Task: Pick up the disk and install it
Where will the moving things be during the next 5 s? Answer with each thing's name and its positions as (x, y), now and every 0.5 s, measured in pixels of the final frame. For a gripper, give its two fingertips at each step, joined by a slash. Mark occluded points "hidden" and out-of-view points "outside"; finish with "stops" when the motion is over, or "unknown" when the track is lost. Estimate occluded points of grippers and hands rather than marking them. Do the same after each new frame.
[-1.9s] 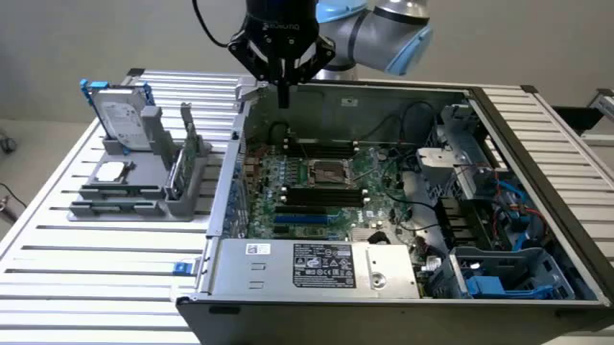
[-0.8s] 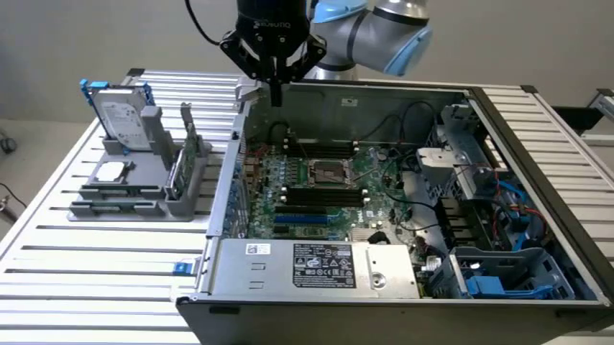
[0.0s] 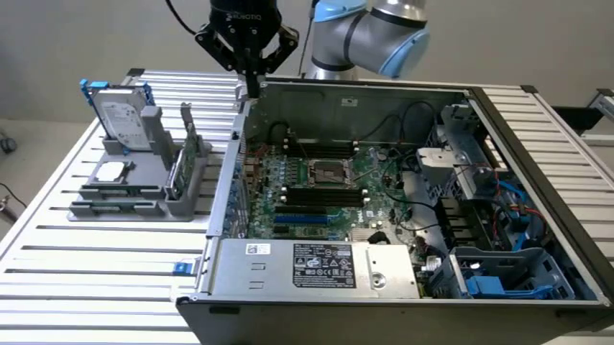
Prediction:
gripper: (259, 100)/(259, 100) (244, 95)/(244, 95) (230, 90)/(229, 90) (216, 85)/(215, 85) (202, 80)/(202, 80) (189, 77)/(188, 77) (176, 74)/(175, 74) (163, 72)/(162, 72) (150, 72)/(149, 72) (137, 72)/(137, 72) (125, 72)/(125, 72)

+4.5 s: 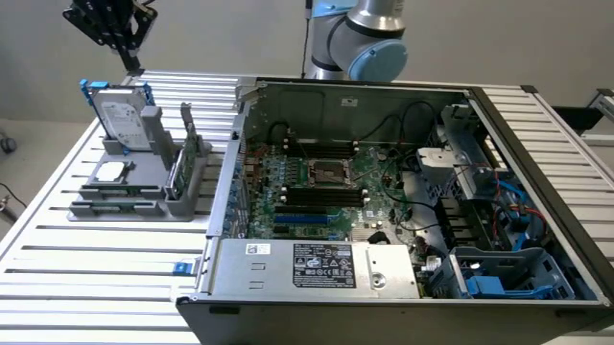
gripper: (137, 72)/(137, 72) (125, 72)/(125, 72) (113, 71)/(112, 71) (99, 71)/(98, 71) (93, 71)/(92, 71) stops

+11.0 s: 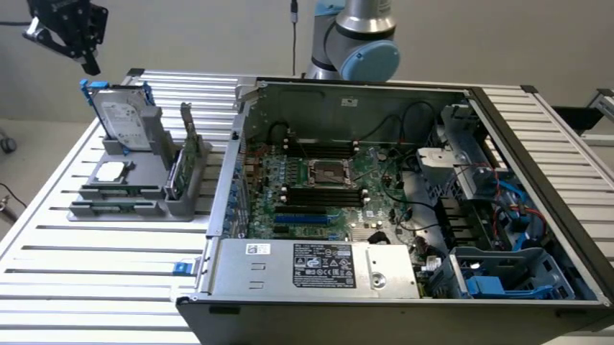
gripper: (95, 76)/(95, 76) (96, 77)/(95, 77) (96, 77)/(96, 78) (96, 78)/(96, 78) (97, 77)/(97, 78) (98, 75)/(97, 76) (99, 72)/(93, 79) (101, 73)/(92, 85) (102, 77)/(94, 90) (104, 82)/(96, 95) (106, 87)/(98, 100)

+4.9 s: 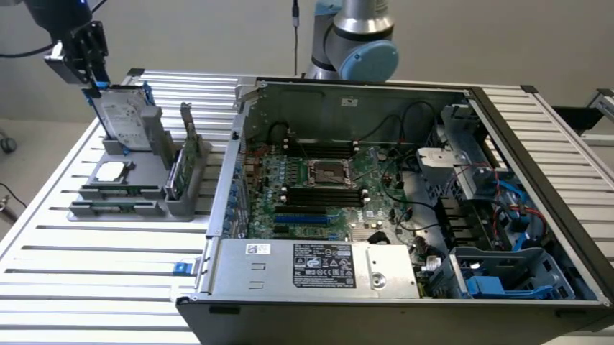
gripper: (105, 86)/(97, 99) (107, 90)/(99, 103) (109, 94)/(101, 107) (111, 98)/(103, 111) stops

